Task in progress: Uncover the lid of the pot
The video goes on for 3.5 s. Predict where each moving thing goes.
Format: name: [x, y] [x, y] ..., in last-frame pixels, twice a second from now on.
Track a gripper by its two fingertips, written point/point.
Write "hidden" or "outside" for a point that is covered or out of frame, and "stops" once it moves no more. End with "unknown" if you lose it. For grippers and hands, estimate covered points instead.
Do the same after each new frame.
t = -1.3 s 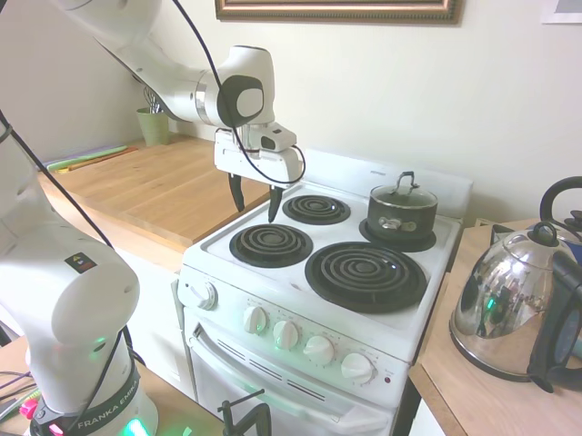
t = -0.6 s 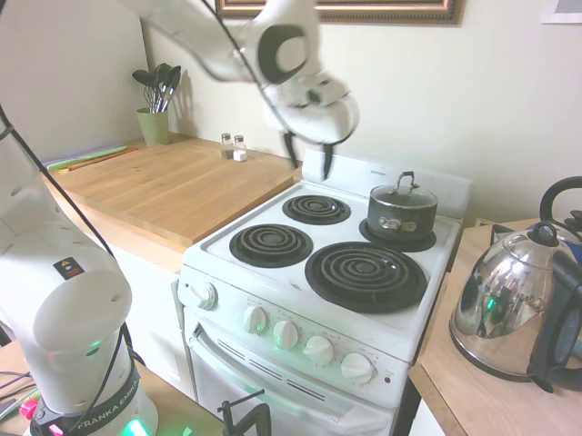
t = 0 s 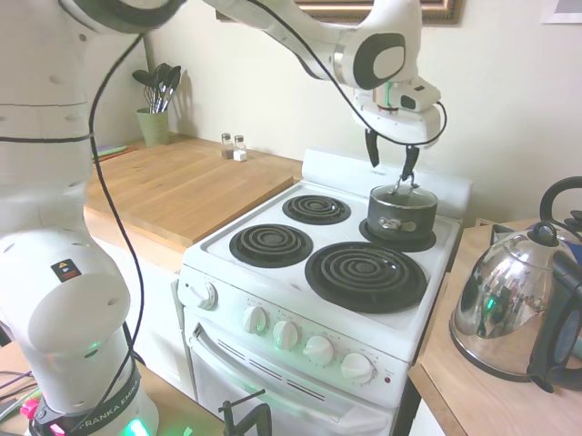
glass pot lid: [404, 194] [404, 194] [404, 194] [404, 194] [405, 172] [308, 167] [260, 176] [234, 185]
robot gripper: [376, 166]/[404, 180] [391, 171]/[414, 185] [400, 176]/[413, 184] [403, 179]/[408, 183] [402, 156]/[407, 159] [306, 150]/[311, 153] [257, 161]/[262, 164] [231, 173]/[236, 175]

